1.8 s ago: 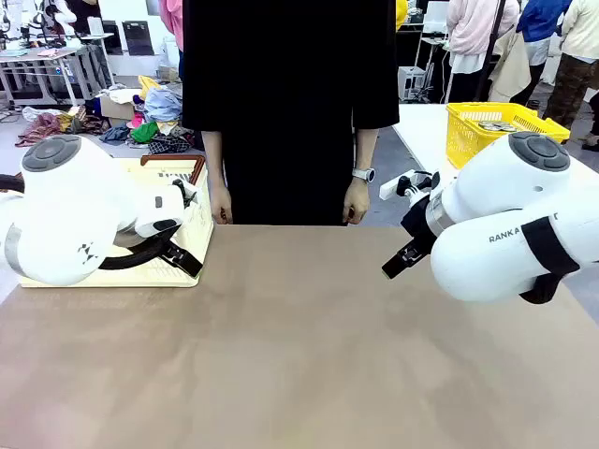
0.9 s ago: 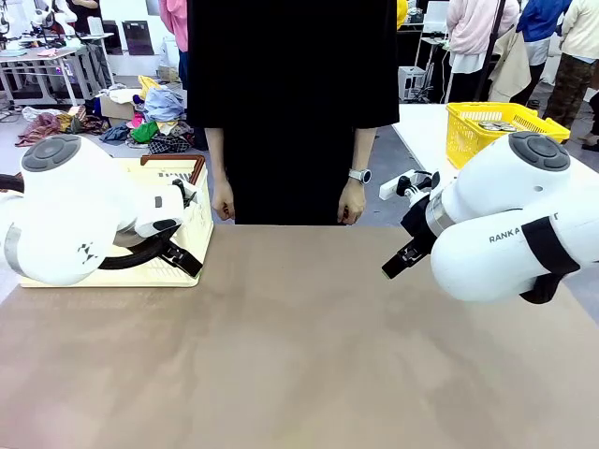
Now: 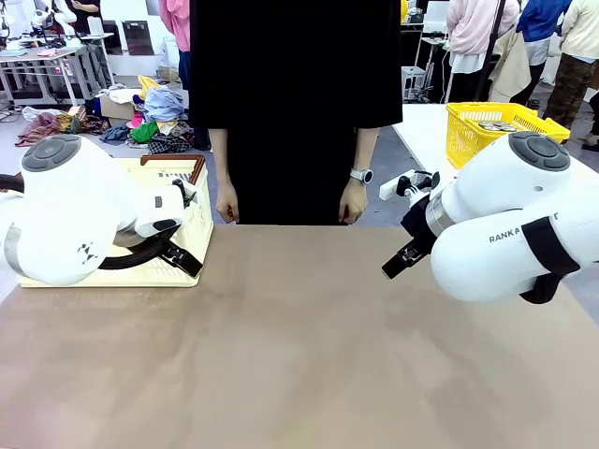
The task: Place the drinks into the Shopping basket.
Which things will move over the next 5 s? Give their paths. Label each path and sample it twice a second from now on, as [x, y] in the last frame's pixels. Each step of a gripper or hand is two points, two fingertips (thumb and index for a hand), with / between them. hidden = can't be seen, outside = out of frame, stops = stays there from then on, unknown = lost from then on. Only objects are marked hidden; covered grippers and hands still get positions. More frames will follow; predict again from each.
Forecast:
green drink can: [482, 143] [482, 143] [482, 143] [482, 143] [482, 143] [482, 143] [482, 143] [482, 140] [493, 88] [467, 219] [467, 273]
hand on the left: [237, 221]/[229, 222] [237, 222]/[229, 223] [237, 222]/[229, 223] [238, 223]/[230, 224] [241, 223]/[234, 224] [270, 223]/[264, 224] [309, 217]/[302, 223] [294, 221]/[287, 224] [275, 223]/[267, 225] [246, 215]/[239, 216] [241, 214]/[234, 215]
hand on the right: [340, 222]/[348, 224] [340, 222]/[348, 223] [340, 221]/[348, 223] [341, 220]/[350, 222] [345, 218]/[353, 217] [416, 145]/[426, 142] [477, 113]/[493, 110] [477, 121]/[491, 119] [485, 78]/[502, 66] [461, 204]/[489, 201] [448, 243]/[479, 243]
robot's left gripper: [196, 276]/[166, 256] [196, 276]/[166, 256] [213, 277]/[182, 276] [88, 150]/[79, 186] outside outside stops
robot's right gripper: [417, 254]/[386, 274] [417, 254]/[386, 274] [412, 270]/[378, 271] [539, 200]/[529, 160] outside outside outside stops

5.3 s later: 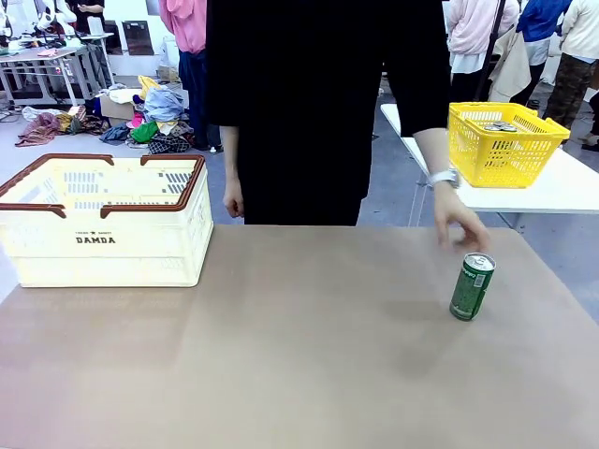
hand on the left: [242, 215]/[235, 216] [257, 220]/[249, 221] [266, 224]/[257, 225] [266, 224]/[257, 225] [260, 222]/[252, 224] [247, 222]/[241, 224] stops
hand on the right: [444, 247]/[475, 248] [396, 230]/[411, 232] [366, 221]/[373, 223] [365, 223]/[373, 225] [364, 218]/[372, 220] [346, 218]/[354, 220] [339, 221]/[347, 224] [346, 222]/[355, 224] stops
robot's right gripper: outside outside outside [531, 194]/[484, 181] [527, 203]/[479, 195] [530, 247]/[479, 238] [519, 265]/[470, 255] [500, 271]/[453, 262] [497, 279]/[449, 271] [496, 280]/[452, 273] [488, 283]/[458, 279]

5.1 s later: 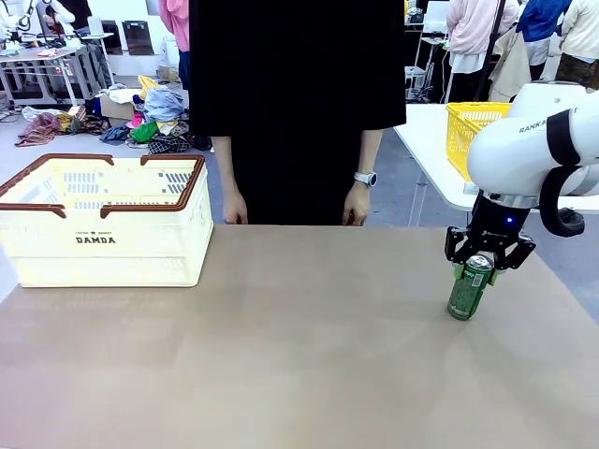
green drink can: [470, 287] [444, 244] [371, 229] [298, 306] [283, 320] [277, 317] [272, 313] [269, 313] stops
hand on the left: [245, 224]/[237, 226] [246, 224]/[237, 226] [246, 224]/[238, 226] [246, 224]/[238, 226] [246, 224]/[238, 226] [247, 223]/[238, 225] [248, 223]/[240, 225] [254, 223]/[245, 225] [259, 223]/[251, 225] [272, 223]/[264, 225] [275, 223]/[267, 225]
hand on the right: [343, 224]/[354, 225] [347, 224]/[357, 225] [349, 224]/[358, 225] [349, 224]/[358, 225] outside outside outside outside [393, 168]/[403, 169] [449, 138]/[463, 137] [487, 121]/[503, 117]
robot's right gripper: [488, 283]/[458, 279] [485, 263]/[455, 259] [391, 211]/[362, 215] [303, 297]/[280, 309] [288, 303]/[266, 315] [284, 301]/[262, 312] [287, 298]/[259, 312] [282, 281]/[242, 292] [350, 207]/[310, 199] [533, 178]/[517, 132] outside

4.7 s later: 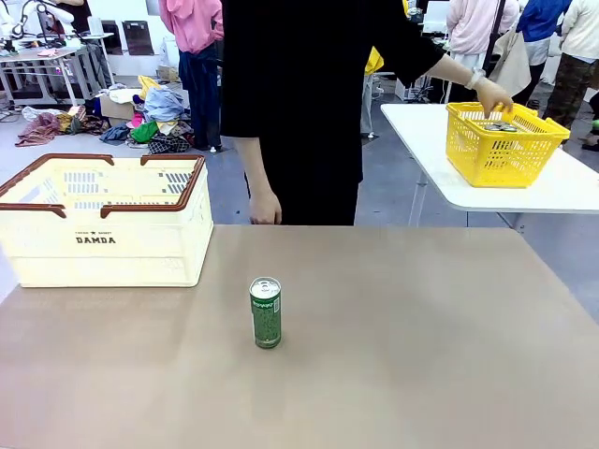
blue and white drink can: [493, 144] [493, 134] [468, 85] [362, 202] [241, 245] [139, 301] [113, 319] stops
hand on the left: [279, 223]/[271, 225] [272, 223]/[265, 225] [256, 223]/[248, 224] [238, 216]/[231, 217] [234, 210]/[228, 211] outside outside outside outside [261, 220]/[254, 222] [255, 217]/[248, 219]
hand on the right: [487, 118]/[504, 115] [487, 123]/[503, 119] [458, 78]/[481, 68] [359, 185]/[383, 191] [231, 218]/[247, 234] [119, 286]/[137, 293] [125, 298]/[144, 303] [218, 270]/[234, 274] [312, 242]/[324, 244] [369, 224]/[378, 226] [363, 221]/[372, 223]
robot's left gripper: outside outside outside outside [182, 201]/[141, 210] [62, 163]/[25, 187] outside outside outside outside outside

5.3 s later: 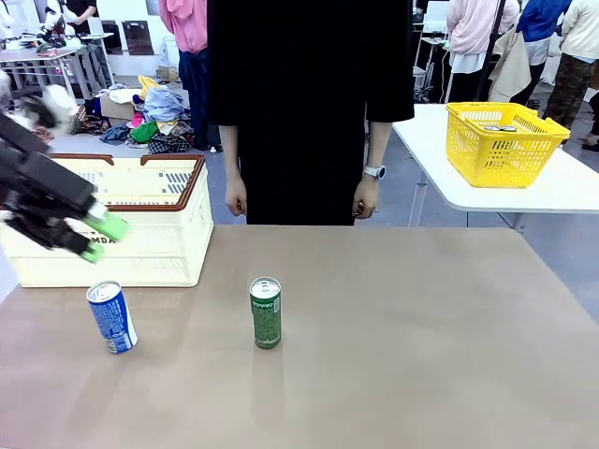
green drink can: [266, 312] [266, 312] [266, 312] [266, 312] [266, 312] [266, 312] [266, 312] [266, 313] [266, 313] [267, 314] [258, 295]
hand on the right: [354, 215]/[361, 218] [344, 221]/[353, 223] [340, 224]/[349, 225] stops
robot's left gripper: [113, 231]/[92, 251] [133, 242]/[113, 258] [177, 256]/[149, 265] [268, 280]/[225, 271] [279, 298]/[231, 292] [294, 293]/[246, 290] [290, 298]/[242, 295] [287, 294]/[239, 295] [292, 306]/[245, 306] [286, 313]/[252, 312] [285, 311]/[255, 309]

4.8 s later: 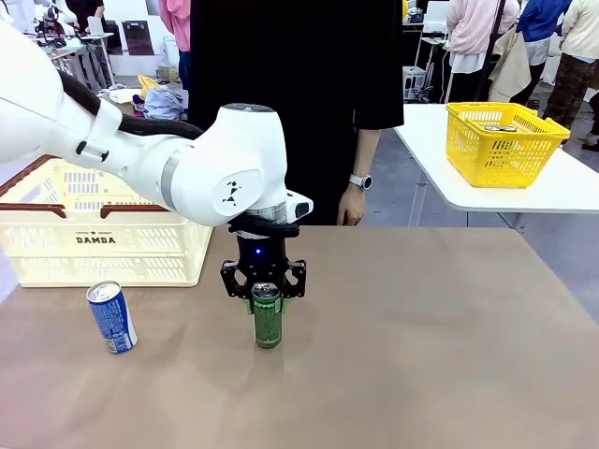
green drink can: [267, 314] [244, 265] [228, 235] [217, 219] [153, 146] [138, 159] [140, 171] [143, 186] [145, 199] [147, 212] [148, 216]
robot's left gripper: [284, 313]/[254, 312] [276, 287]/[245, 284] [249, 232]/[212, 232] [252, 240]/[216, 239] [158, 130]/[126, 133] [156, 159]/[129, 160] [156, 172]/[128, 175] [157, 188]/[132, 190] [157, 222]/[134, 224] [160, 215]/[137, 216] [161, 214]/[138, 215]

